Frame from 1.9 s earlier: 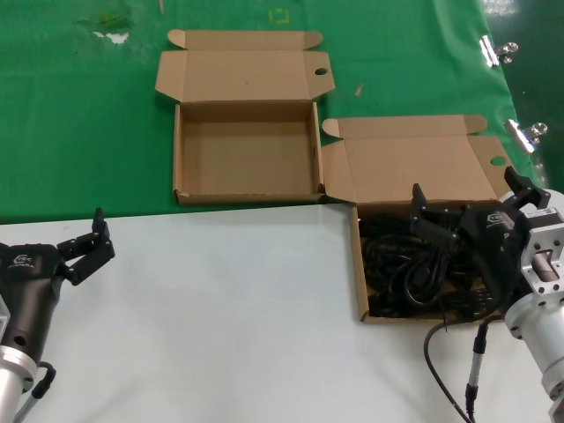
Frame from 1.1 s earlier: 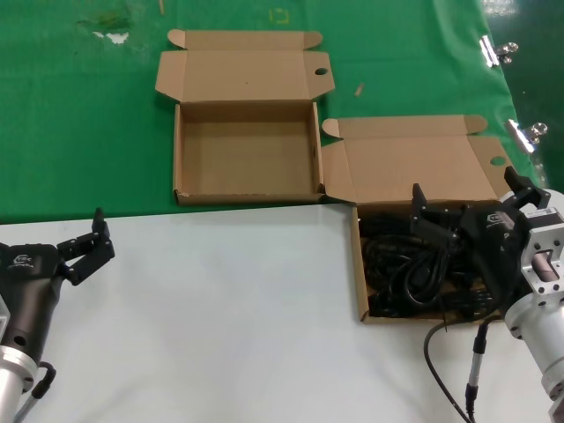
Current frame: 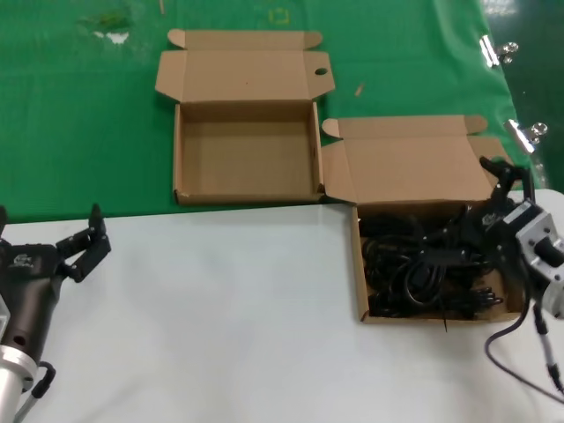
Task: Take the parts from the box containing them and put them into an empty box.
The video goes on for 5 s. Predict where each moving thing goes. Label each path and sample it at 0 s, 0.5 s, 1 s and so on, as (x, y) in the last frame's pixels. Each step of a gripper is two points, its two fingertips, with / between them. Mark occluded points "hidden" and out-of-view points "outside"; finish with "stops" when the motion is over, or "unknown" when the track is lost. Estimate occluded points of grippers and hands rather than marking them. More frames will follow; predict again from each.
bundled black power cord: (434, 260) (434, 260) (434, 260) (434, 260) (432, 260) (431, 260) (431, 256) (428, 245) (422, 227) (394, 201) (341, 172)
robot's left gripper: (0, 208)/(94, 207) (17, 201)/(82, 201) (39, 197)/(63, 197) (47, 196)/(56, 196) stops
robot's right gripper: (411, 219)/(480, 161) (419, 237)/(443, 149) (458, 269)/(426, 195) (466, 275)/(417, 224) (465, 275)/(416, 228) (458, 276)/(419, 235) (454, 272)/(428, 244) (443, 257)/(434, 248) (443, 233)/(439, 228) (414, 195)/(411, 188) (349, 170)/(348, 163)

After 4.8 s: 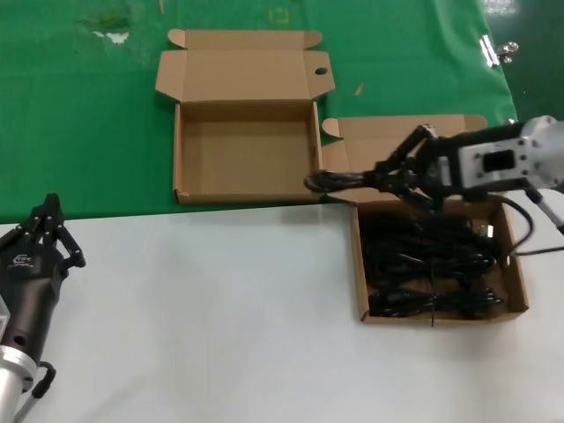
bundled black power cord: (361, 181) (311, 158) (260, 136) (249, 137) (249, 140) stops
robot's right gripper: (372, 183)/(371, 175) (315, 155)/(313, 148) (270, 138)/(268, 131) (257, 142)/(255, 136) (256, 139)/(255, 133) (254, 141)/(249, 123) (273, 139)/(264, 100) (314, 143)/(312, 76) (363, 152)/(376, 69) (380, 150)/(400, 65) (362, 155)/(393, 72)

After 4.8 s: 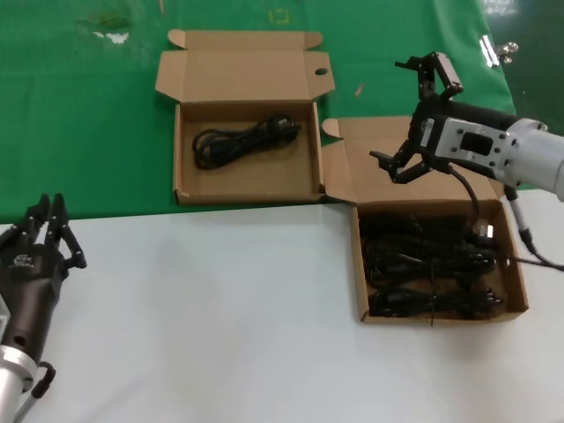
robot's left gripper: (47, 196)/(56, 196) (35, 197)/(68, 197) (18, 201)/(81, 201) outside/(95, 208) outside/(98, 210) stops
robot's right gripper: (372, 153)/(396, 68) (351, 159)/(392, 80) (345, 164)/(405, 96) (359, 168)/(434, 117) (391, 176)/(477, 145) (420, 184)/(510, 167) stops

